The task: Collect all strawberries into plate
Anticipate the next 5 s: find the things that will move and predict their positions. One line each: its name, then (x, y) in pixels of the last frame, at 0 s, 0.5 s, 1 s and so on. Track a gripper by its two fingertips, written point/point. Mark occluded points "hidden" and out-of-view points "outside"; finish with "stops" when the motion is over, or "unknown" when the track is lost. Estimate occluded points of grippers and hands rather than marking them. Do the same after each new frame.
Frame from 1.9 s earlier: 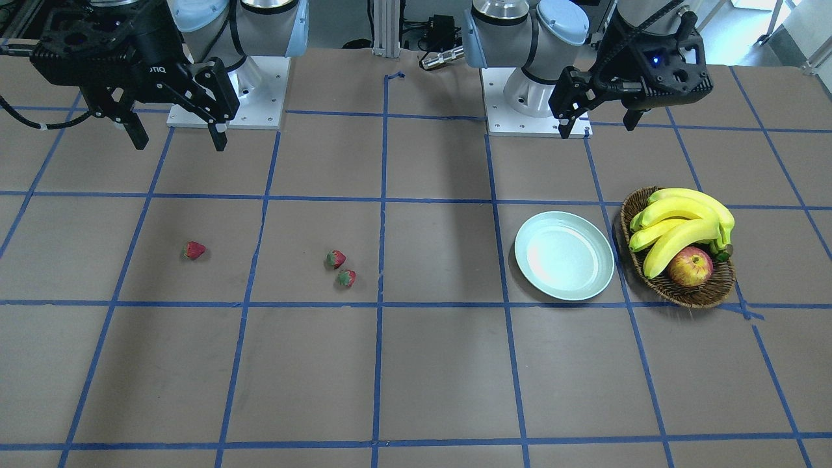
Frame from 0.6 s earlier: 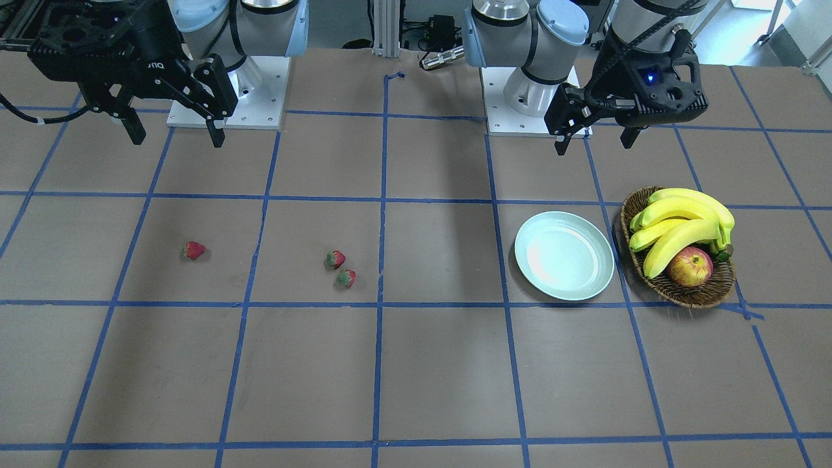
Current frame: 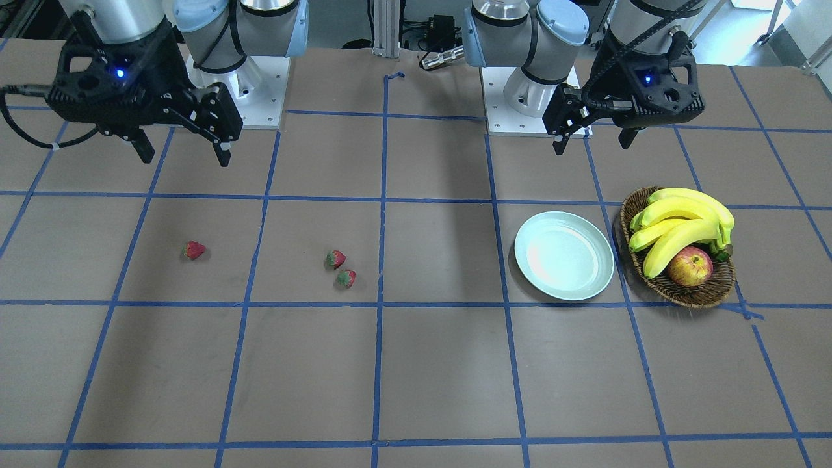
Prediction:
red strawberry with green top: (346, 278) (346, 278) (346, 278) (346, 278) (346, 278) hidden hidden hidden hidden (433, 260) (431, 263)
robot's right gripper: (223, 163)/(152, 160) (244, 199)/(177, 197) (286, 218)/(223, 215) (359, 259)/(305, 255) (368, 278)/(321, 275) (368, 282)/(326, 280) (366, 279)/(329, 278) (357, 280)/(341, 279) (409, 271)/(393, 270) (442, 256)/(426, 254) (441, 259)/(397, 254)

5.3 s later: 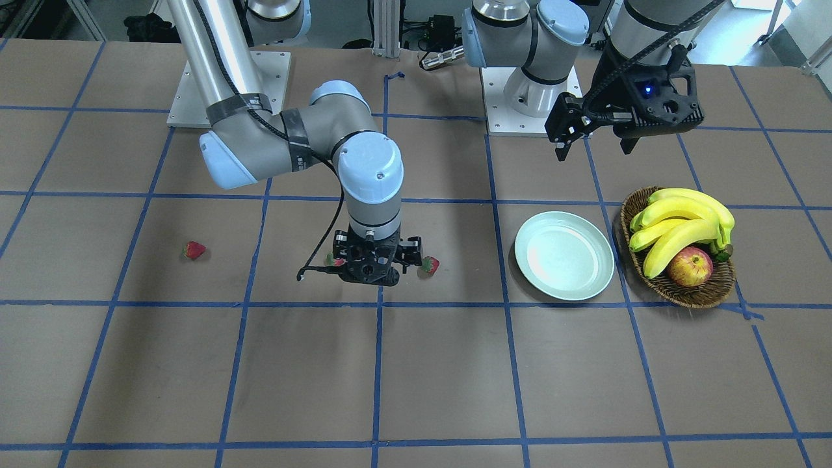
red strawberry: (335, 259) hidden hidden hidden hidden hidden hidden (443, 247) stops
robot's right gripper: (404, 268)/(357, 264) (347, 264)/(302, 262) (338, 261)/(312, 260) (343, 265)/(327, 264) (403, 255)/(388, 252) (428, 254)/(409, 251) (425, 260)/(393, 255) (351, 268)/(316, 266) (240, 263)/(199, 261) (209, 256)/(172, 252) (213, 252)/(176, 249)

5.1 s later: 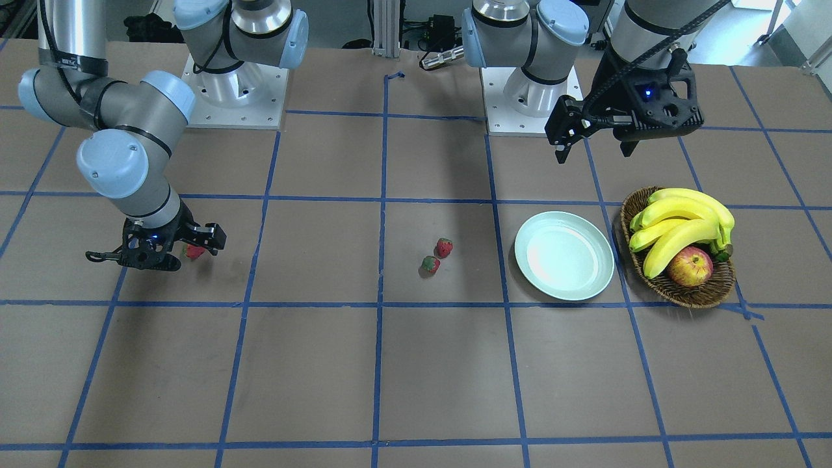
red strawberry: (194, 250) (194, 250) (203, 249) (218, 248) (277, 249) (364, 248) (421, 244) hidden hidden hidden (441, 222)
robot's right gripper: (213, 252)/(174, 249) (216, 254)/(173, 250) (207, 254)/(187, 252) (205, 254)/(187, 253) (286, 253)/(269, 251) (397, 252)/(382, 249) (434, 247)/(418, 243) (442, 248)/(407, 241) (431, 233)/(387, 227) (374, 197)/(318, 190) (281, 140)/(212, 135)

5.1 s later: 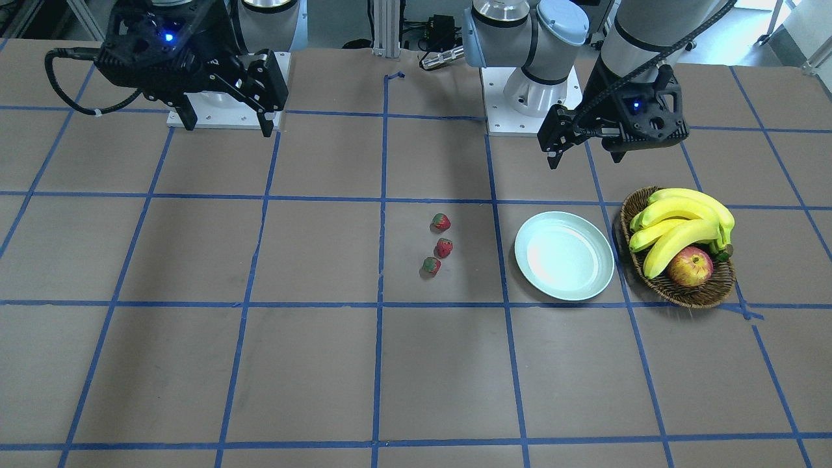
robot's left gripper: (612, 159)/(554, 165) (612, 164)/(555, 170) (602, 173)/(546, 180) (587, 181)/(532, 186) (541, 209)/(490, 209) (505, 227)/(458, 223) (489, 246)/(444, 238) (479, 248)/(437, 238) (469, 255)/(431, 245) (449, 253)/(432, 249) (447, 255)/(432, 252)
robot's right gripper: (266, 134)/(195, 128) (244, 166)/(170, 157) (259, 169)/(188, 162) stops

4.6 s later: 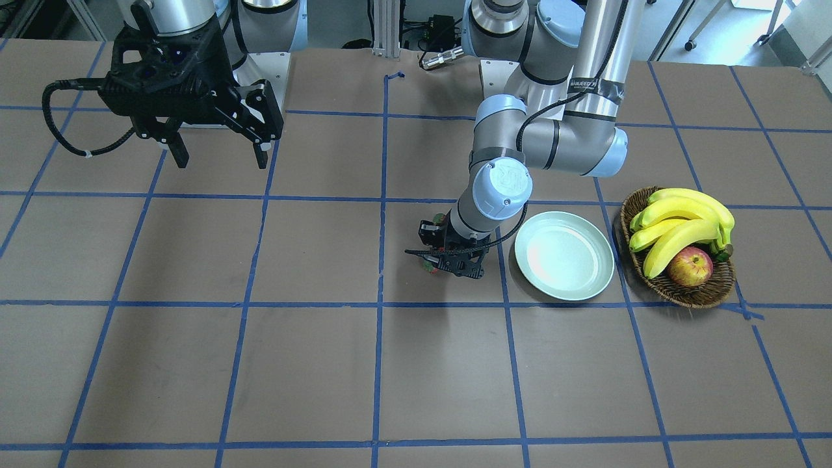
robot's left gripper: (447, 253)/(432, 249) (448, 256)/(432, 253) (462, 261)/(446, 258) (549, 274)/(533, 273) (609, 256)/(594, 257) (603, 255)/(589, 256) (600, 261)/(576, 262) (598, 270)/(554, 273) (523, 277)/(477, 278) (478, 277)/(434, 265) (461, 271)/(421, 253)

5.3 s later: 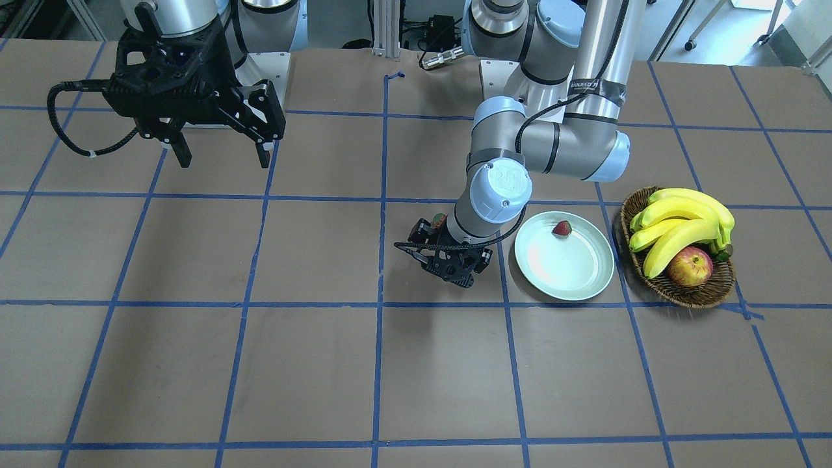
red strawberry with green top: hidden hidden hidden hidden hidden (573, 259) (554, 253) (536, 248) stops
robot's left gripper: (456, 268)/(418, 250) (445, 264)/(420, 252) (437, 265)/(426, 259) (455, 271)/(442, 266) (542, 268)/(529, 267) (582, 245)/(570, 246) (584, 241)/(565, 243) (569, 237)/(528, 239) (499, 220)/(454, 222) (471, 221)/(427, 216) (466, 229)/(424, 220)

